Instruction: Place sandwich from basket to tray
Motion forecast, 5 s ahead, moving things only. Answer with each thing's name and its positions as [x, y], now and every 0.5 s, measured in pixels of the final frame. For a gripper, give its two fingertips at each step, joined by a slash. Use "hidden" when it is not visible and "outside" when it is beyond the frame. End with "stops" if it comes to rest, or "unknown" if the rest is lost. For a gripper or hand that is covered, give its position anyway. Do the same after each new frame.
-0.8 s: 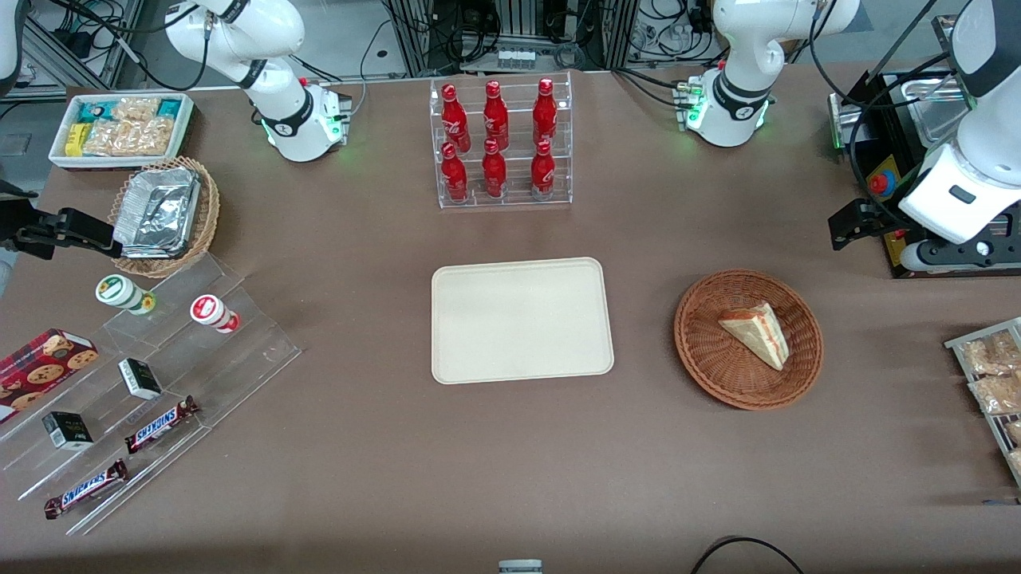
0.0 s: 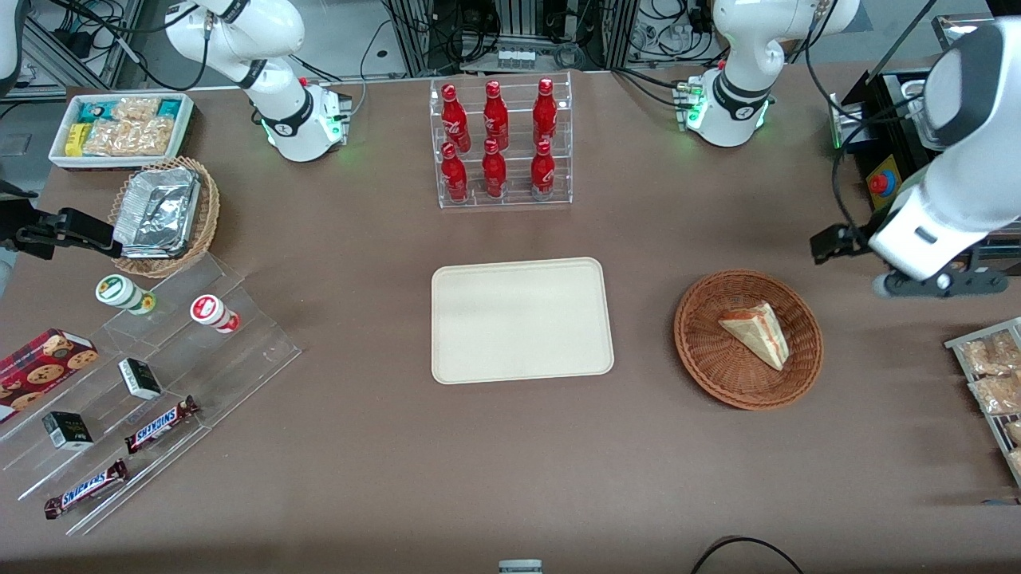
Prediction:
triangular sandwich: [759, 333] [759, 333] [759, 333] [759, 333] [759, 333] [759, 335] [718, 326] [667, 316] [612, 305] [568, 311] [526, 316]
gripper: [817, 261]/[879, 258] [781, 306]/[829, 288] [763, 322]/[795, 293] [756, 329]/[783, 299] [748, 337]/[773, 307] [749, 333]/[763, 316] [766, 324]/[772, 317] [709, 300]/[716, 296] [599, 274]/[607, 272] [543, 289]/[550, 288] [522, 292]/[529, 291]

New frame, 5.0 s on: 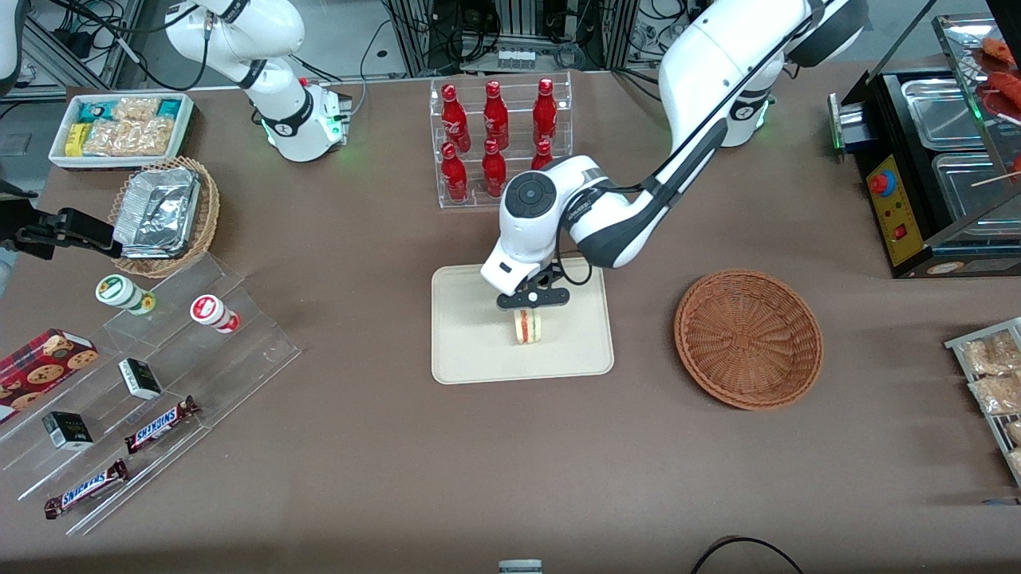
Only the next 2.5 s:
gripper: [523, 292]/[529, 291] [517, 295]/[525, 295] [499, 299]/[537, 295] [519, 298]/[566, 284] [618, 278]/[671, 258] [743, 260]/[804, 250]

